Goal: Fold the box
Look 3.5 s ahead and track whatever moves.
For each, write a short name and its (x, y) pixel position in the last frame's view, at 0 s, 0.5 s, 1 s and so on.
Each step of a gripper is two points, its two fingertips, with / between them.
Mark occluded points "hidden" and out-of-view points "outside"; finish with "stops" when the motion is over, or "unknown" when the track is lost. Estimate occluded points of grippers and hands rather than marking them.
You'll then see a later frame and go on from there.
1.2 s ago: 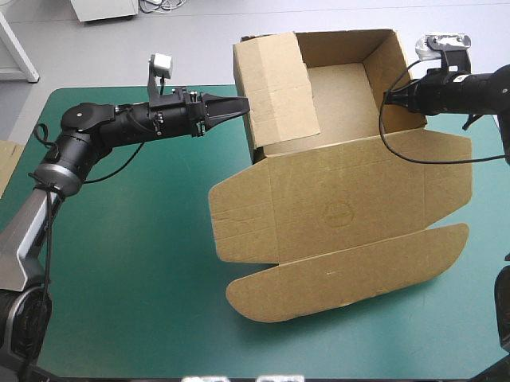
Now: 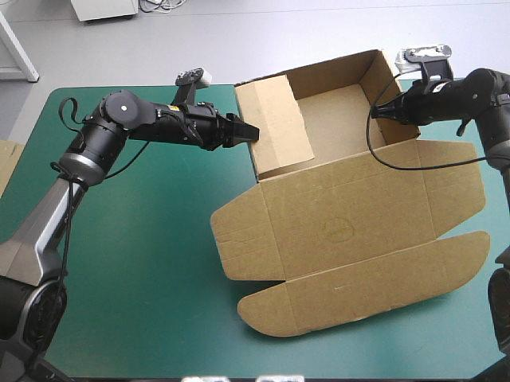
brown cardboard box: (348, 197) (341, 201) (334, 206) (322, 209) (300, 215) (290, 228) (291, 236) (291, 236)
left gripper: (258, 131)/(258, 137) (254, 142)/(250, 142) (251, 152)/(243, 146) (244, 160)/(233, 151) (231, 162)/(222, 154) (228, 168)/(220, 162) (230, 174)/(222, 169) (230, 174)/(222, 169)
right gripper: (380, 113)/(387, 115) (373, 116)/(380, 118) (366, 119)/(373, 121) (356, 123)/(363, 125) (343, 135)/(351, 137) (339, 152)/(347, 154) (339, 162)/(347, 163) (339, 164)/(347, 164)

